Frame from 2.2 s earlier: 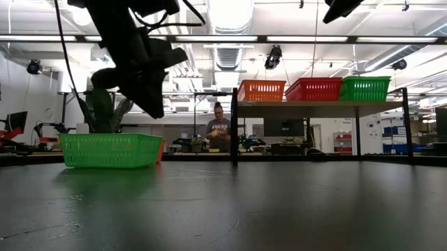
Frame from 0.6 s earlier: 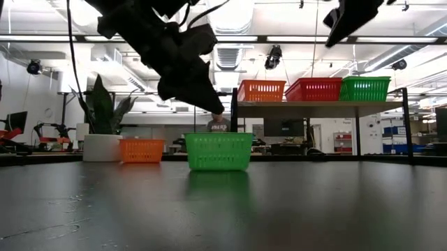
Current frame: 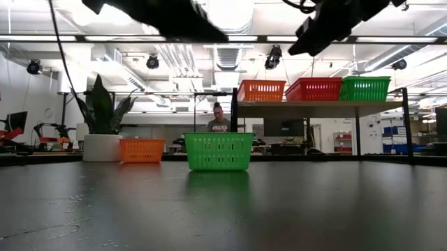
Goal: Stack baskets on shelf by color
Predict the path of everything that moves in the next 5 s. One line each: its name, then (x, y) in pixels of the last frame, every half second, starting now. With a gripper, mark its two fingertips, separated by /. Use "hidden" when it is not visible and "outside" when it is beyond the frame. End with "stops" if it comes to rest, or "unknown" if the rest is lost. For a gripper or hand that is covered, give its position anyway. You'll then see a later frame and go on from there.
green plastic basket: (219, 151) (219, 151) (219, 151) (219, 151) (219, 151) (219, 151) (220, 150) (220, 148) (235, 108) (274, 50) (316, 41)
left gripper: (228, 41)/(225, 39) (206, 7)/(203, 5) (183, 2)/(179, 1) (173, 2)/(169, 0) (167, 5)/(164, 3) (158, 9)/(154, 5) (153, 6)/(149, 3) (147, 3)/(144, 1) stops
right gripper: (291, 55)/(288, 52) (255, 76)/(252, 72) (220, 111)/(217, 109) (210, 130)/(207, 127) (217, 116)/(214, 113) (227, 100)/(224, 96) (221, 118)/(218, 114) (215, 136)/(212, 132) (235, 96)/(232, 93) (280, 36)/(278, 32) (318, 30)/(316, 28)

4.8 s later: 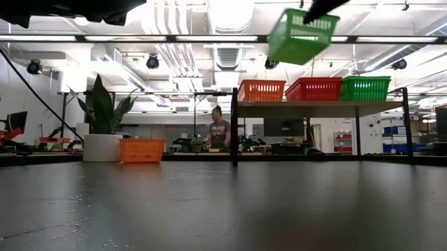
green plastic basket: (301, 37) (335, 49) (353, 62) (349, 67) (352, 70) (356, 74) (359, 84) stops
right gripper: (305, 24)/(303, 22) (335, 40)/(333, 38) (352, 57)/(351, 55) (350, 62)/(349, 59) (354, 66)/(352, 63) (357, 67)/(356, 64) (359, 61)/(356, 58) (368, 70)/(367, 68) (373, 79)/(371, 76) (353, 74)/(351, 72) (333, 51)/(331, 49)

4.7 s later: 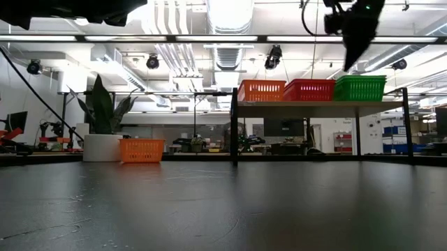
orange plastic basket: (142, 151) (142, 151) (142, 151) (142, 151) (142, 151) (142, 151) (142, 151) (142, 151) (141, 151) (141, 149) (145, 132)
left gripper: (147, 2)/(143, 0) (158, 6)/(154, 2) (173, 22)/(170, 19) (193, 41)/(191, 38) (203, 53)/(203, 49) (163, 103)/(165, 101) (147, 131)/(150, 127) (149, 138)/(152, 137) (146, 145)/(148, 144) (142, 151)/(143, 149) (145, 133)/(146, 131)
right gripper: (346, 72)/(344, 70) (325, 38)/(323, 35) (323, 17)/(322, 14) (339, 7)/(338, 4) outside outside outside outside outside outside outside

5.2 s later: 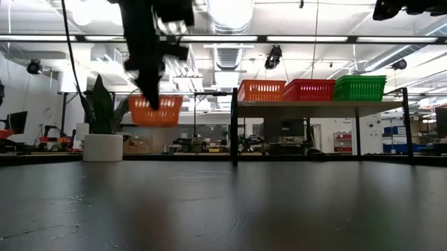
orange plastic basket: (155, 111) (209, 40) (248, 36) (256, 51) (256, 65) (255, 68) (255, 68) (259, 86) stops
left gripper: (155, 110)/(156, 108) (211, 33)/(212, 31) (250, 33)/(252, 31) (262, 48)/(264, 46) (263, 62)/(265, 60) (262, 65)/(264, 63) (262, 65)/(264, 63) (260, 53)/(265, 51) (263, 32)/(267, 29) (249, 26)/(252, 22) (167, 32)/(174, 24)

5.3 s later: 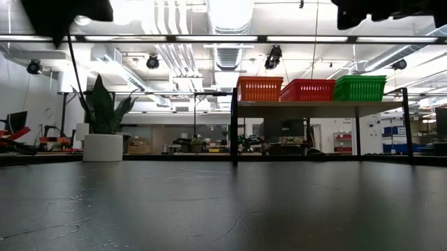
orange plastic basket: hidden hidden hidden hidden hidden (58, 64) (182, 27) (231, 28) (256, 40) (255, 57) (256, 65)
left gripper: (57, 48)/(71, 33) outside outside outside outside outside (205, 1)/(208, 0) (227, 15)/(230, 14) (256, 39)/(258, 37) (256, 54)/(258, 52) (256, 58)/(259, 56)

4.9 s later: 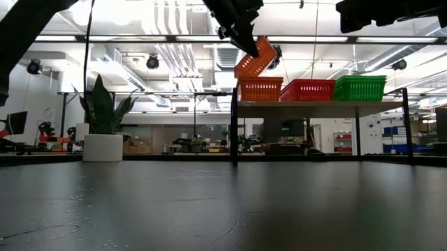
orange plastic basket: (256, 61) (260, 80) (261, 85) stops
left gripper: (256, 58)/(258, 56) (256, 58)/(259, 56) (263, 42)/(268, 38) outside outside outside outside outside outside outside outside

